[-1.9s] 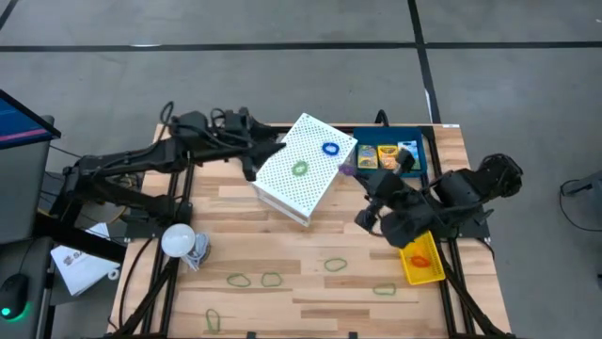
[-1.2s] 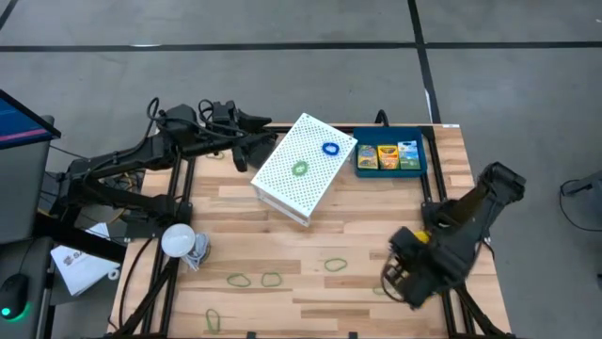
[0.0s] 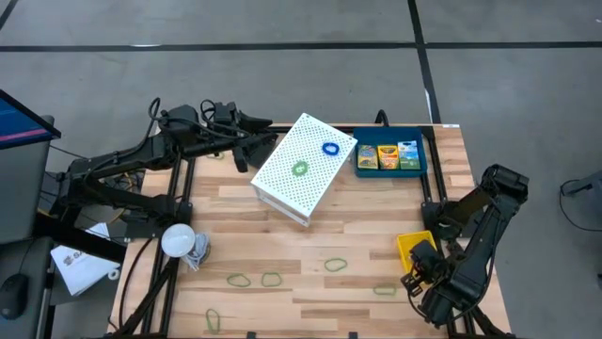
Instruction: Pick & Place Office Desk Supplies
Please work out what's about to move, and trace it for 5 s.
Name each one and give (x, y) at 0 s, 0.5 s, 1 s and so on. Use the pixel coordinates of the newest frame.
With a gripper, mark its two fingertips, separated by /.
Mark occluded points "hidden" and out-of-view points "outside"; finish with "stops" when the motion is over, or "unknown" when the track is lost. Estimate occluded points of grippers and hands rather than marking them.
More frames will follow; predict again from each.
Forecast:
green hair tie: (300, 169) (300, 169) (300, 169) (300, 169) (300, 169) (301, 168) (303, 167) (308, 165) (310, 168) (321, 165) (322, 165)
robot's left gripper: (273, 122)/(276, 134) (273, 124)/(276, 135) (274, 128)/(276, 139) (265, 132)/(273, 139) (290, 154)/(292, 164) (299, 158)/(301, 169) (303, 162)/(303, 165) (308, 162)/(308, 162) (311, 164)/(311, 164) (321, 158)/(321, 158) (321, 160)/(321, 160)
robot's right gripper: (423, 263)/(424, 262) (421, 262)/(428, 257) (411, 260)/(419, 254) (393, 242)/(400, 236) (389, 234)/(396, 228) (390, 235)/(396, 229) (390, 235)/(397, 230) (389, 234)/(396, 229) (367, 209)/(374, 205) (355, 178)/(361, 176) (327, 170)/(337, 165)

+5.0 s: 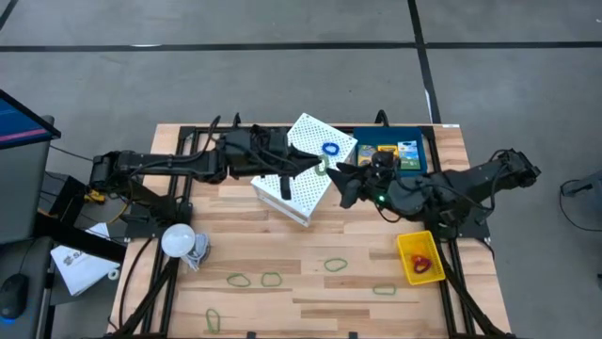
robot's left gripper: (321, 160)/(321, 160) (321, 164)/(322, 164) (321, 165)/(321, 165) (321, 163)/(322, 167) (288, 132)/(289, 149) (271, 120)/(274, 135) (287, 134)/(290, 149) (288, 135)/(291, 149) (288, 134)/(291, 148) (278, 152)/(281, 166) (316, 148)/(321, 160)
robot's right gripper: (327, 170)/(337, 165) (316, 172)/(324, 167) (318, 172)/(321, 170) (319, 173)/(319, 173) (331, 179)/(332, 179) (395, 225)/(395, 225) (416, 262)/(416, 262) (417, 265)/(417, 265) (413, 262)/(421, 259) (408, 260)/(417, 256) (405, 239)/(414, 236)

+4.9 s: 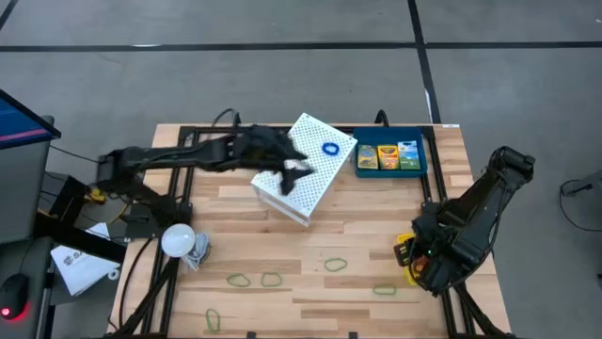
blue hair tie: (330, 149) (330, 149) (330, 148) (329, 148) (328, 147) (324, 163) (324, 176) (333, 184) (339, 192) stops
robot's left gripper: (308, 157)/(312, 170) (326, 132)/(334, 141) (322, 132)/(329, 141) (323, 138)/(330, 148) (326, 144)/(326, 145) (333, 146)/(333, 146) (328, 189)/(327, 190) (342, 174)/(342, 174) (345, 186)/(345, 186) stops
robot's right gripper: (406, 242)/(415, 239) (405, 236)/(414, 233) (405, 237)/(414, 234) (406, 236)/(414, 233) (406, 237)/(414, 233) (401, 235)/(409, 232) (370, 218)/(375, 217) (349, 214)/(352, 210) (343, 207)/(348, 203) (339, 200)/(344, 197) (340, 196)/(341, 196)

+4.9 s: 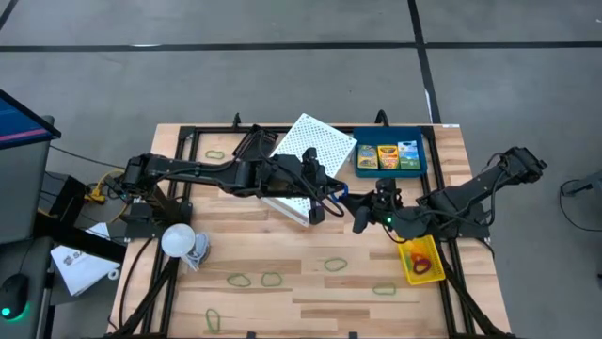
blue hair tie: (340, 193) (342, 193) (354, 205) (381, 233) (397, 247) (410, 257) hidden hidden hidden hidden (410, 266)
robot's left gripper: (345, 186)/(345, 187) (342, 173)/(343, 179) (294, 140)/(295, 158) (229, 112)/(232, 129) (261, 125)/(265, 141) (269, 128)/(274, 143) (269, 128)/(274, 143) (269, 128)/(274, 143) (269, 130)/(274, 145) (269, 133)/(273, 148) (269, 139)/(273, 154)
robot's right gripper: (339, 197)/(342, 195) (339, 198)/(340, 197) (340, 199)/(340, 199) (376, 237)/(377, 237) (419, 259)/(419, 258) (418, 264)/(418, 263) (419, 264)/(421, 263) (420, 264)/(426, 261) (399, 259)/(405, 256) (384, 297)/(386, 290) (388, 299)/(388, 290)

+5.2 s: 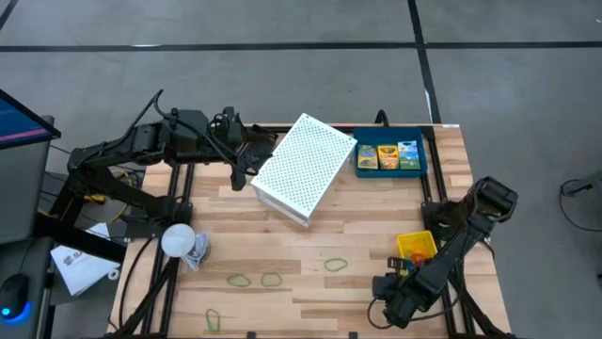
robot's left gripper: (269, 139)/(273, 154) (269, 139)/(273, 154) (269, 139)/(273, 154) (270, 140)/(273, 155) (270, 141)/(273, 155) (270, 141)/(273, 155) (270, 141)/(273, 155) (268, 144)/(271, 158) (267, 151)/(270, 165) (268, 157)/(270, 172) (269, 157)/(271, 171)
robot's right gripper: (385, 296)/(385, 288) (381, 302)/(381, 294) (378, 296)/(379, 288) (379, 295)/(380, 287) (377, 300)/(379, 293) (379, 291)/(379, 291) (372, 301)/(372, 301) (366, 267)/(366, 267) (301, 188)/(301, 188) (283, 194)/(283, 194) (283, 194)/(283, 194)

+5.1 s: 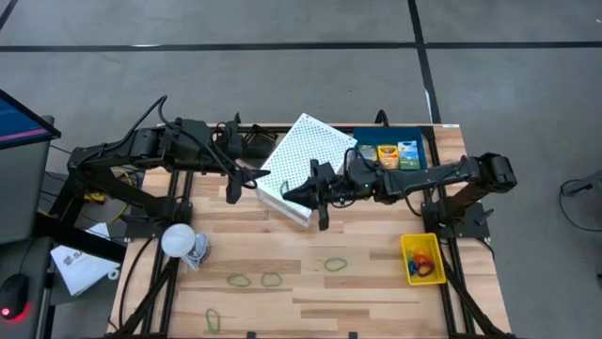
green rubber band: (285, 192) (284, 194) (284, 195) (285, 197) (286, 198) (286, 198) (286, 198) (286, 198) (284, 197) (278, 197) (272, 198)
robot's left gripper: (269, 156)/(271, 171) (268, 157)/(270, 172) (264, 163)/(266, 177) (262, 212)/(263, 224) (274, 190)/(275, 203) (286, 187)/(286, 199) (295, 193)/(295, 198) (295, 197)/(295, 197) (291, 197)/(291, 197) (286, 196)/(286, 196) (279, 192)/(279, 192)

